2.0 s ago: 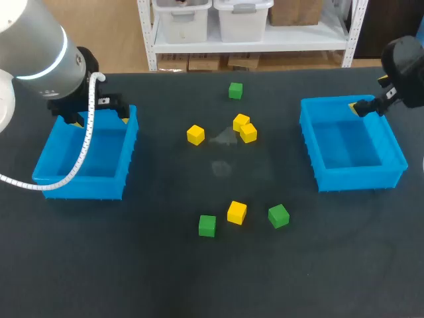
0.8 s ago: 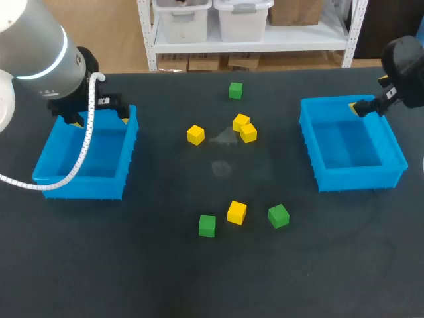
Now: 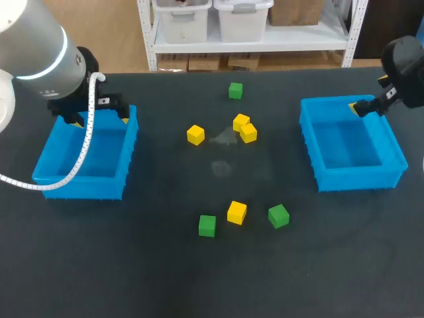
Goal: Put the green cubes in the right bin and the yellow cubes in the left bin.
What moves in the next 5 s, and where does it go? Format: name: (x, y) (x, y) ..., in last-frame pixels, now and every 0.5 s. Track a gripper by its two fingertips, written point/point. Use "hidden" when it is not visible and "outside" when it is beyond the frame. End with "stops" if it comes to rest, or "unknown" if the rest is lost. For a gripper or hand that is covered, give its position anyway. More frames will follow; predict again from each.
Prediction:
green cube: (236, 91) (236, 91) (236, 91) (236, 91) (236, 91) (236, 91) (236, 91) (236, 91) hidden hidden (250, 60)
robot's right gripper: (354, 107)/(382, 84) (354, 101)/(380, 75) (334, 83)/(357, 53) (304, 65)/(326, 37) (266, 64)/(285, 36) (241, 69)/(257, 43) (236, 81)/(250, 55) (234, 89)/(247, 63) (233, 96)/(246, 70) (238, 84)/(243, 74) (244, 58)/(250, 49)

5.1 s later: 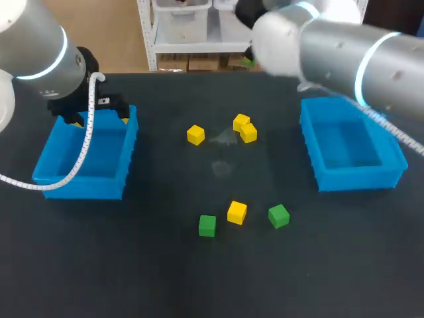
green cube: (250, 60) (276, 63) (315, 77) (349, 121) (366, 151) (368, 154) (368, 154) hidden (368, 154) hidden hidden
robot's right gripper: (248, 58)/(254, 50) (272, 61)/(279, 54) (309, 75)/(318, 68) (361, 114)/(370, 107) (351, 117)/(369, 93) (298, 123)/(307, 91) (264, 159)/(277, 129) (269, 196)/(281, 164) (274, 229)/(285, 194) (277, 235)/(288, 203) (275, 237)/(283, 207)

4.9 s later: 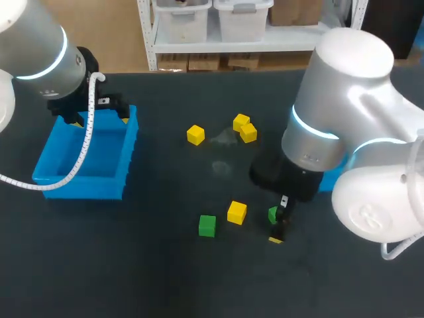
green cube: (279, 216) (278, 213) (284, 176) (333, 133) (344, 123) (329, 142) (329, 142) (329, 142) hidden hidden hidden
robot's right gripper: (275, 238)/(284, 206) (279, 222)/(283, 207) (282, 185)/(288, 170) (325, 136)/(337, 122) (338, 123)/(353, 112) (313, 109)/(338, 80) (285, 125)/(293, 89) (255, 155)/(252, 120) (222, 196)/(220, 159) (212, 227)/(209, 189) (207, 242)/(205, 205)

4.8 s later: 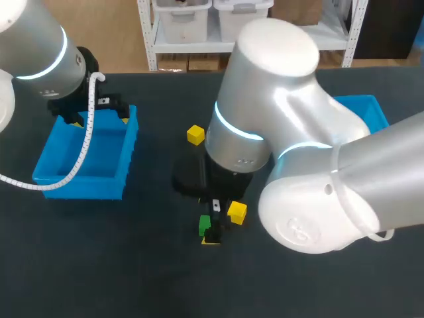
green cube: (207, 226) (207, 226) (206, 228) (209, 217) (219, 155) (282, 100) hidden hidden (368, 127) (355, 136) (355, 136)
robot's right gripper: (208, 239)/(205, 201) (210, 249)/(207, 212) (203, 247)/(202, 228) (206, 228)/(205, 215) (211, 167)/(214, 154) (269, 111)/(275, 98) (341, 106)/(350, 96) (366, 116)/(375, 107) (364, 112)/(374, 97) (361, 115)/(379, 85) (361, 115)/(379, 86)

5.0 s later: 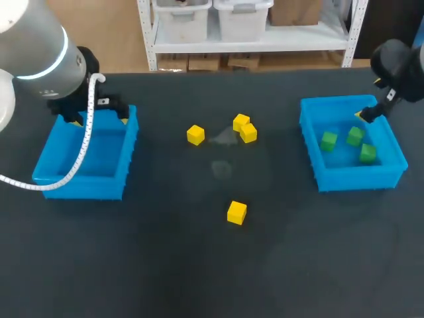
yellow cube: (195, 135) (195, 135) (195, 135) (195, 135) (195, 135) (195, 135) (193, 134) (166, 107) (117, 105) (97, 135) (99, 148)
robot's left gripper: (81, 123)/(121, 121) (100, 87)/(138, 99) (143, 98)/(175, 114) (171, 101)/(202, 115) (178, 117)/(208, 134) (175, 127)/(204, 143) (184, 132)/(197, 139) (170, 102)/(181, 106) (101, 94)/(115, 97) (80, 121)/(108, 126) (128, 106)/(162, 122)

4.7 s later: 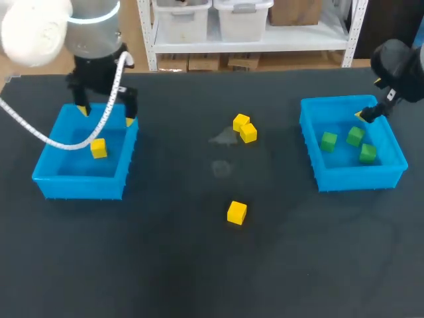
yellow cube: (241, 123) (241, 123) (241, 123) (241, 123) (241, 123) (240, 123) (239, 123) (232, 116) (194, 96) (128, 102) (87, 146)
robot's left gripper: (88, 113)/(125, 123) (154, 108)/(184, 127) (193, 107)/(222, 126) (214, 101)/(245, 115) (227, 104)/(257, 118) (224, 111)/(255, 123) (226, 117)/(252, 126) (227, 115)/(238, 119) (190, 86)/(201, 90) (121, 94)/(134, 98) (69, 128)/(91, 131)

